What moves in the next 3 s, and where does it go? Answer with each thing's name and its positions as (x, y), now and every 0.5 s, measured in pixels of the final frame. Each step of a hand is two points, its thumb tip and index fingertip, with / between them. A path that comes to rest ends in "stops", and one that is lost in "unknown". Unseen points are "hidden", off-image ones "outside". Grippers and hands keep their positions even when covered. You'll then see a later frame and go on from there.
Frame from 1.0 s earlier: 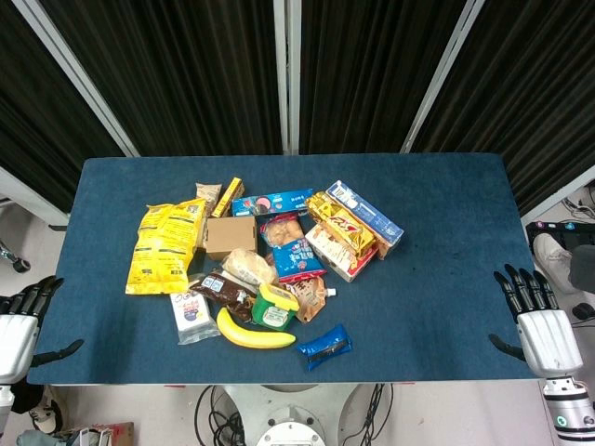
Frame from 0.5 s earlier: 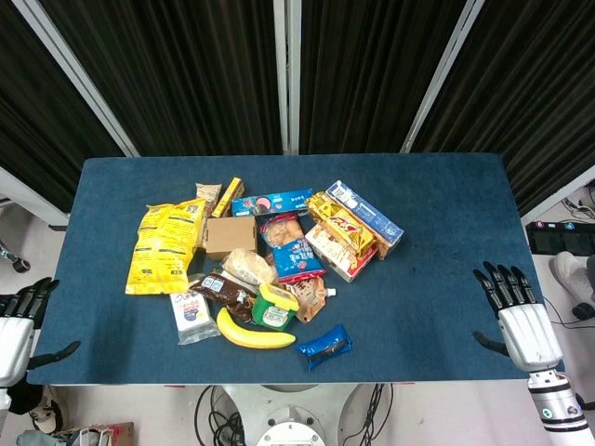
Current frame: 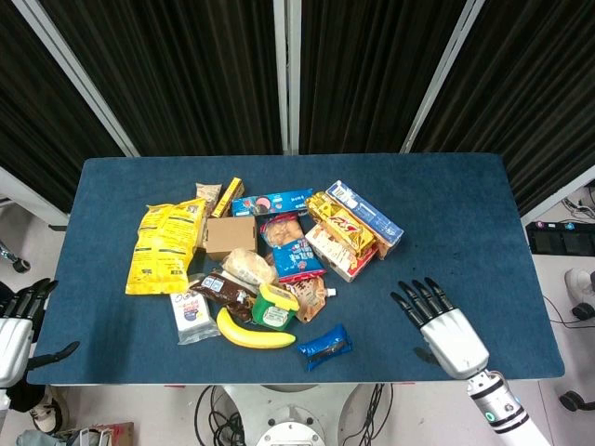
small blue snack packet: (325, 347) (325, 347) (325, 347) (326, 347) (322, 325) (305, 277) (297, 252)
left robot hand: (79, 342)/(58, 281) (77, 343)/(55, 281) (75, 343)/(53, 282) (73, 344)/(51, 283) (73, 345)/(50, 283) (71, 344)/(48, 283) (68, 344)/(44, 282)
right robot hand: (414, 349)/(391, 294) (358, 364)/(329, 314) (331, 361)/(306, 323) (327, 358)/(311, 332) (321, 333)/(312, 315) (305, 285)/(298, 267) (297, 262)/(290, 242)

